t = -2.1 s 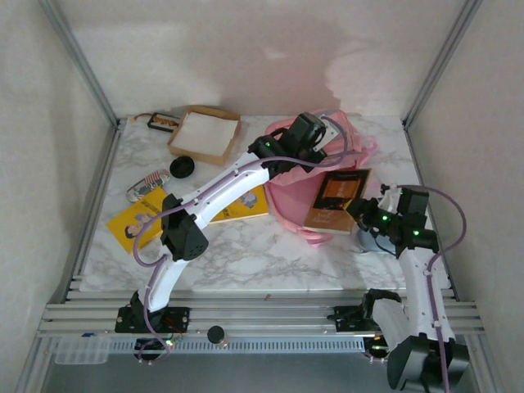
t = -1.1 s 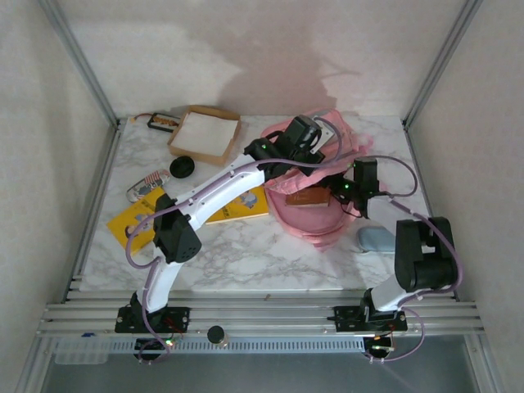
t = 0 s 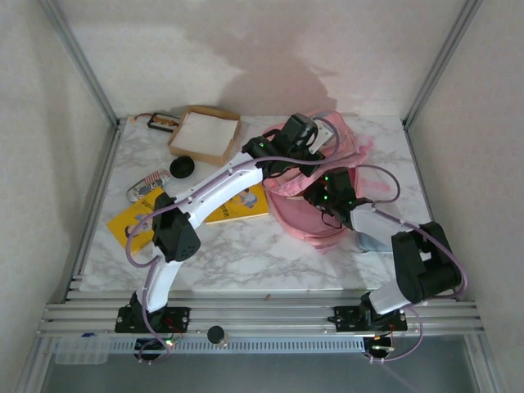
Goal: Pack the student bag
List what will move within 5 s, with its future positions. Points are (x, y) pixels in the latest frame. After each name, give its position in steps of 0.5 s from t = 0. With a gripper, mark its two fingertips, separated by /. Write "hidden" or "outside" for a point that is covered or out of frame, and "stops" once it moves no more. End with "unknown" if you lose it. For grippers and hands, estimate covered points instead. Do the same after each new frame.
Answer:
yellow book with crouching child: (232, 201) (232, 201) (232, 201) (232, 201) (232, 201) (232, 201) (232, 201) (232, 201) (230, 206) (225, 219) (227, 226)
robot's left gripper: (319, 156)/(320, 157) (319, 156)/(319, 156) (319, 157)/(319, 157) (317, 155)/(318, 156) (307, 193)/(313, 197) (236, 161)/(251, 161) (226, 167)/(242, 167) (224, 175)/(239, 175) (222, 181)/(236, 181) (208, 206)/(224, 204) (200, 225)/(217, 219)
robot's right gripper: (307, 192)/(314, 197) (315, 191)/(322, 196) (318, 181)/(323, 185) (329, 192)/(339, 199) (341, 180)/(356, 189) (278, 200)/(296, 203) (243, 220)/(261, 223) (235, 221)/(253, 224) (235, 220)/(255, 224) (229, 217)/(254, 222) (229, 216)/(253, 218)

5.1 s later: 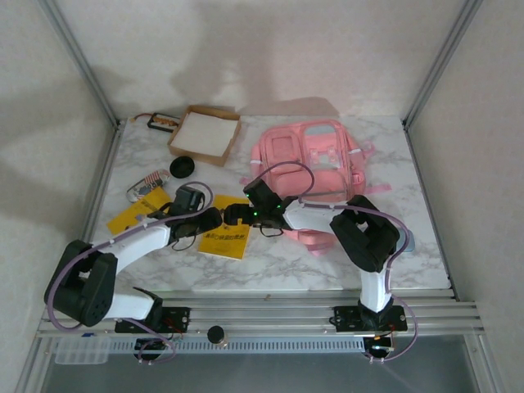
yellow book with crouching child: (228, 227) (229, 227) (233, 228) (233, 228) (233, 227) (232, 226) (232, 225) (233, 222) (237, 198) (245, 186) (255, 182)
robot's left gripper: (200, 224)/(216, 218) (205, 240)/(221, 234) (207, 243)/(222, 236) (211, 247)/(226, 241) (211, 247)/(226, 241) (211, 247)/(226, 241) (211, 247)/(226, 241) (204, 232)/(224, 222) (215, 214)/(231, 203) (235, 207)/(239, 203) (242, 202)/(243, 201)
robot's right gripper: (228, 218)/(253, 220) (232, 231)/(255, 233) (238, 234)/(259, 235) (237, 235)/(255, 236) (236, 233)/(250, 235) (237, 228)/(248, 229) (243, 230)/(246, 230) (241, 223)/(242, 223) (253, 200)/(253, 200) (265, 193)/(265, 193) (268, 191)/(277, 195)

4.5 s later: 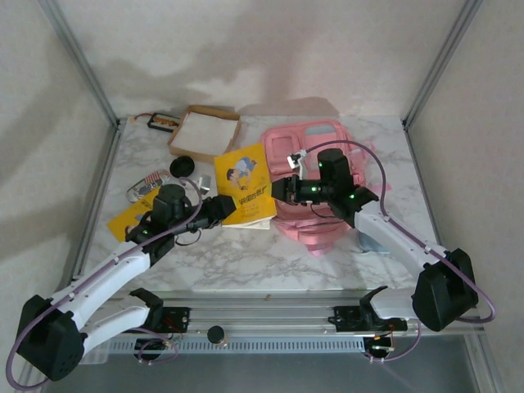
pink backpack: (309, 182) (309, 182) (309, 182) (309, 182) (309, 182) (309, 182) (309, 182) (308, 180) (303, 181) (297, 182) (294, 181)
yellow book with crouching child: (245, 186) (255, 182) (263, 178) (274, 171) (311, 164) (355, 162) (368, 163) (371, 164) (372, 164) (374, 165) (362, 179)
robot's left gripper: (235, 207)/(239, 203) (242, 202)/(243, 201) (255, 193)/(256, 192) (258, 193)/(259, 192) (267, 181)/(280, 183) (290, 195)/(304, 210) (288, 197)/(300, 217) (299, 196)/(304, 207) (301, 196)/(302, 196) (286, 187)/(287, 187) (280, 153)/(280, 153)
robot's right gripper: (265, 193)/(266, 193) (269, 191)/(278, 195) (274, 190)/(279, 197) (284, 189)/(285, 190) (326, 174)/(328, 176) (366, 176)/(368, 178) (372, 176)/(374, 178) (374, 176)/(375, 178) (373, 178)/(374, 180) (369, 178)/(371, 180) (376, 190)/(377, 192)

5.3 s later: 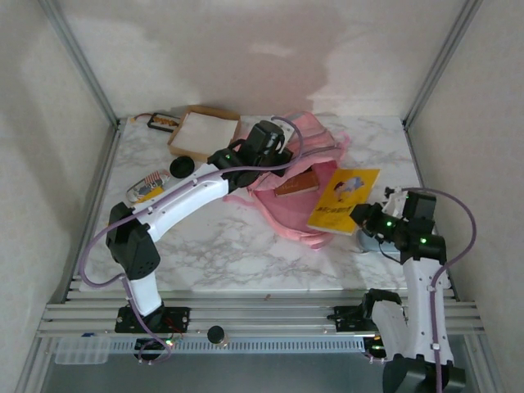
yellow book with crouching child: (343, 201) (296, 209) (296, 190) (296, 193) (294, 191) (293, 178) (293, 174) hidden hidden hidden hidden
robot's left gripper: (283, 150)/(284, 150) (286, 152)/(286, 152) (285, 156)/(286, 156) (285, 156)/(285, 156) (286, 157)/(286, 157) (286, 158)/(287, 158) (285, 158)/(286, 158) (273, 193)/(282, 196) (169, 168)/(185, 158) (93, 222)/(101, 200) (104, 238)/(110, 218)
robot's right gripper: (349, 212)/(351, 214) (308, 219)/(309, 220) (302, 189)/(313, 195) (304, 209)/(317, 214) (288, 222)/(302, 226) (291, 184)/(300, 188) (303, 190)/(315, 194) (308, 195)/(328, 199) (265, 215)/(287, 213) (236, 219)/(257, 215) (227, 212)/(249, 208)

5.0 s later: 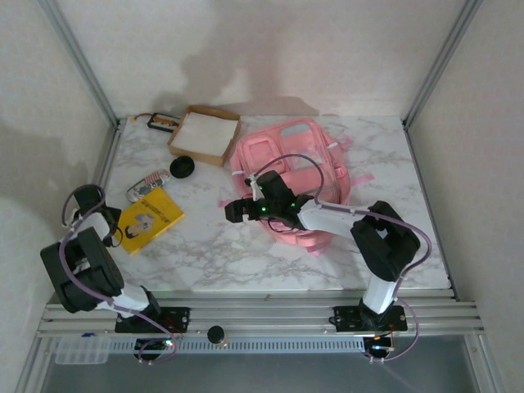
yellow book with sitting boy: (146, 219) (147, 219) (176, 210) (197, 211) (194, 213) (191, 219) (190, 222) (187, 225) (183, 230) stops
robot's left gripper: (104, 238)/(110, 218) (111, 235)/(117, 221) (141, 216)/(149, 207) (164, 206)/(174, 199) (164, 203)/(175, 196) (150, 193)/(166, 181) (152, 240)/(166, 224) (159, 244)/(169, 230) (160, 242)/(170, 230) (161, 241)/(171, 230) (163, 238)/(173, 226)
robot's right gripper: (227, 212)/(249, 208) (216, 208)/(236, 205) (207, 201)/(225, 198) (209, 196)/(229, 193) (203, 192)/(224, 190) (200, 224)/(222, 219) (202, 211)/(220, 206) (198, 220)/(211, 216) (199, 233)/(207, 230) (202, 234)/(208, 234) (206, 235)/(208, 235)

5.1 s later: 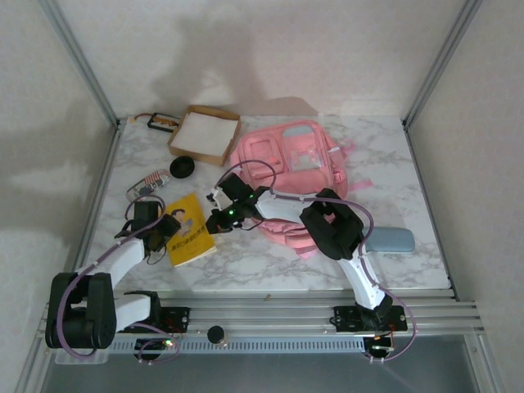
yellow book with sitting boy: (186, 230) (203, 213) (216, 192) (224, 190) (233, 183) (241, 175) (247, 170) (247, 170) (247, 170) (253, 169) (263, 167)
robot's left gripper: (164, 237)/(174, 225) (168, 219)/(183, 201) (194, 206)/(204, 188) (209, 198)/(213, 185) (215, 191)/(217, 182) (219, 188)/(222, 177) (228, 188)/(231, 166) (241, 186)/(238, 168) (237, 184)/(236, 173) (239, 179)/(238, 176) (259, 172)/(259, 170)
robot's right gripper: (208, 233)/(208, 233) (207, 213)/(207, 213) (220, 186)/(220, 186) (233, 183)/(234, 183) (253, 187)/(253, 187) (260, 180)/(260, 180) (263, 161)/(263, 161) (267, 170)/(267, 170) (273, 179)/(273, 179) (273, 180)/(277, 183) (281, 174)/(282, 182)

